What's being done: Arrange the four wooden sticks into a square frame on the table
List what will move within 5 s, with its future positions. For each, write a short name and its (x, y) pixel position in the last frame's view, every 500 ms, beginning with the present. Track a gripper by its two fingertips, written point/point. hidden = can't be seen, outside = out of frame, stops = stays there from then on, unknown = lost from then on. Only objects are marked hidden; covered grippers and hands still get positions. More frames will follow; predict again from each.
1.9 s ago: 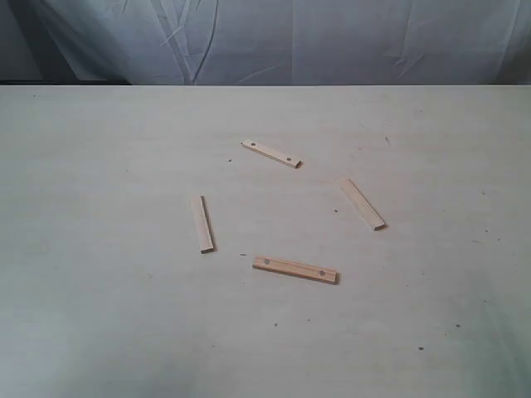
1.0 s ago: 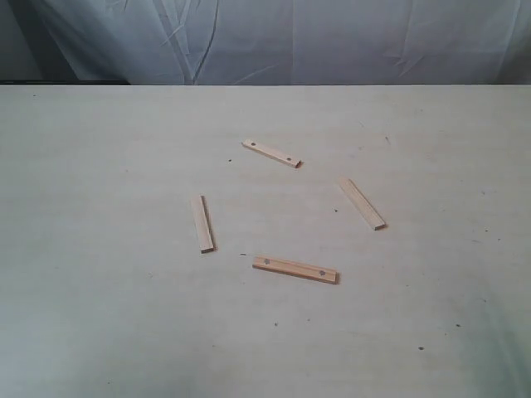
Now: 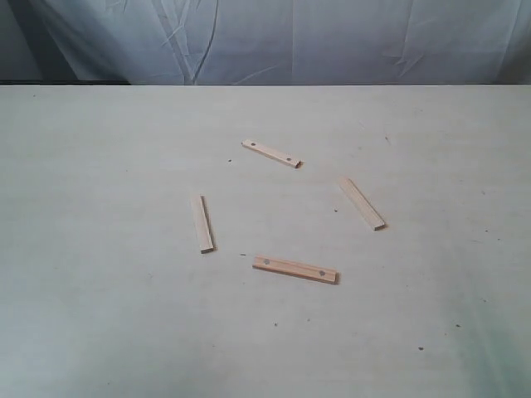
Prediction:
robot's right gripper: outside outside outside outside (427, 138)/(427, 138) (295, 123)/(295, 123) (282, 170)/(282, 170) (298, 164)/(298, 164) (305, 156)/(305, 156) (337, 150)/(354, 148) (349, 192)/(374, 185)

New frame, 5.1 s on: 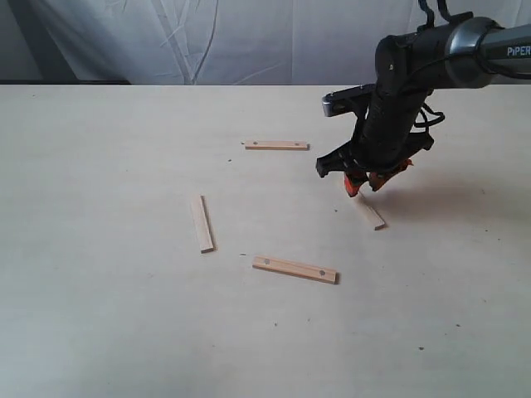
wooden stick with two dots: (276, 145) (276, 145) (276, 145) (276, 145) (283, 146) (286, 150) stops
plain wooden stick: (363, 204) (364, 205) (324, 149) (301, 154) (306, 161) (311, 165) stops
robot's right gripper: (349, 193)/(374, 187) (352, 211)/(366, 208) (315, 149)/(329, 151) (286, 151)/(300, 153) (297, 160)/(310, 161) (304, 167)/(318, 166) (292, 155)/(325, 154) (270, 127)/(304, 128) (317, 115)/(347, 116) (360, 135)/(361, 135) (356, 135)/(357, 135)

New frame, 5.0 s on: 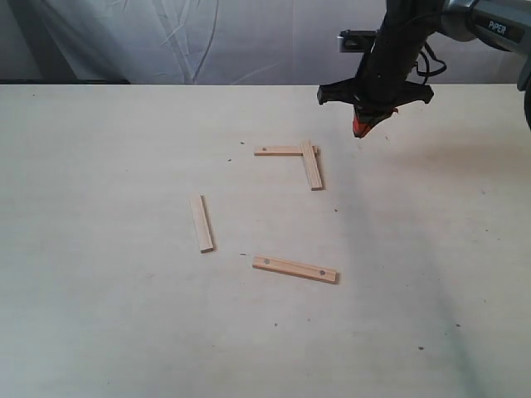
plain wooden stick: (202, 224) (202, 224) (202, 224) (205, 223) (223, 169) (245, 148) (264, 166) (268, 169) (268, 169) (267, 167) (266, 165)
robot's left gripper: outside (121, 206)/(121, 206) (189, 215)/(214, 216) (199, 225)/(224, 226) (216, 166)/(231, 169) (251, 164)/(265, 165) (264, 169)/(278, 168) (264, 170)/(277, 170) (263, 170)/(276, 169) (238, 144)/(264, 144) (230, 135)/(262, 131)
robot's right gripper: (356, 135)/(357, 135) (348, 136)/(349, 136) (361, 141)/(362, 141) (361, 139)/(361, 139) (360, 139)/(360, 139) (358, 136)/(358, 136) (355, 130)/(356, 130) (355, 130)/(356, 130) (355, 130)/(356, 130) (359, 131)/(359, 131) (321, 139)/(325, 139)

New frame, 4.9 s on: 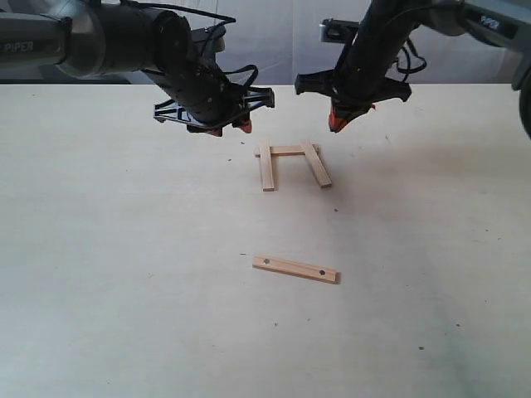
plain wooden stick: (316, 163) (314, 164) (311, 165) (309, 166) stops
robot's left gripper: (222, 132)/(251, 128) (218, 152)/(251, 147) (200, 156)/(233, 151) (222, 169)/(253, 160) (235, 175)/(265, 167) (235, 174)/(265, 166) (235, 174)/(265, 166) (214, 137)/(242, 140) (200, 151)/(200, 151) (173, 115)/(174, 115) (160, 115)/(160, 115)
robot's right gripper: (331, 128)/(332, 128) (301, 163)/(326, 163) (294, 173)/(319, 175) (298, 174)/(324, 176) (334, 170)/(343, 170) (322, 180)/(331, 180) (312, 182)/(321, 183) (349, 150)/(358, 149) (332, 163)/(345, 163) (295, 148)/(322, 149) (290, 163)/(317, 162)

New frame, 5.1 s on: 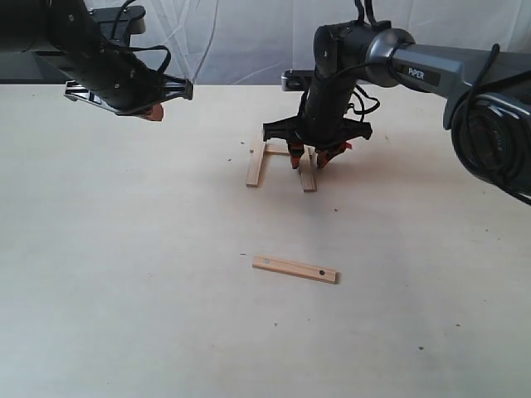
wooden stick with two dots: (282, 150) (285, 150) (275, 148) (279, 177) (283, 199) (289, 214) (291, 217) (282, 200) (285, 204) stops
plain wooden stick: (306, 167) (310, 164) (304, 163) (311, 190) (315, 222) (323, 233) (324, 236) (309, 225) (309, 227) (299, 230) (298, 229)
plain wooden stick: (256, 162) (259, 160) (249, 163) (253, 194) (254, 214) (260, 231) (260, 230) (248, 213) stops
wooden stick with two dots: (295, 269) (295, 269) (295, 269) (295, 269) (295, 269) (291, 265) (284, 256) (271, 240) stops
robot's left gripper: (160, 115)/(160, 115) (160, 114)/(161, 114) (167, 149)/(167, 149) (209, 171)/(209, 171) (220, 211)/(220, 211) (235, 208)/(236, 208) (255, 217)/(255, 217) (252, 211)/(253, 211) (247, 226)/(248, 226) stops
robot's right gripper: (292, 166)/(318, 166) (301, 172)/(315, 172) (293, 169)/(308, 167) (301, 197)/(317, 194) (303, 226)/(319, 226) (307, 240)/(324, 239) (313, 241)/(330, 240) (300, 225)/(316, 225) (299, 229)/(315, 228) (283, 234)/(299, 237) (283, 233)/(299, 236)

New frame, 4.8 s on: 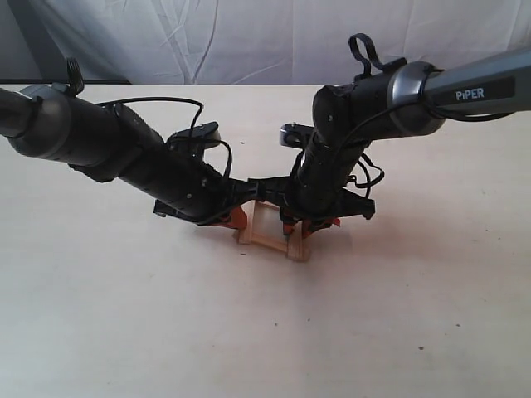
robot's left gripper: (247, 226)/(247, 226) (248, 230)/(248, 230) (249, 236)/(249, 236) (249, 237)/(250, 237) (248, 237)/(249, 237) (234, 219)/(260, 218) (106, 155)/(107, 155) outside outside stops
robot's right gripper: (282, 234)/(298, 237) (288, 231)/(304, 233) (292, 224)/(308, 226) (284, 221)/(314, 225) (298, 180)/(332, 186) (305, 176)/(339, 182) (424, 159)/(424, 159) outside outside outside outside

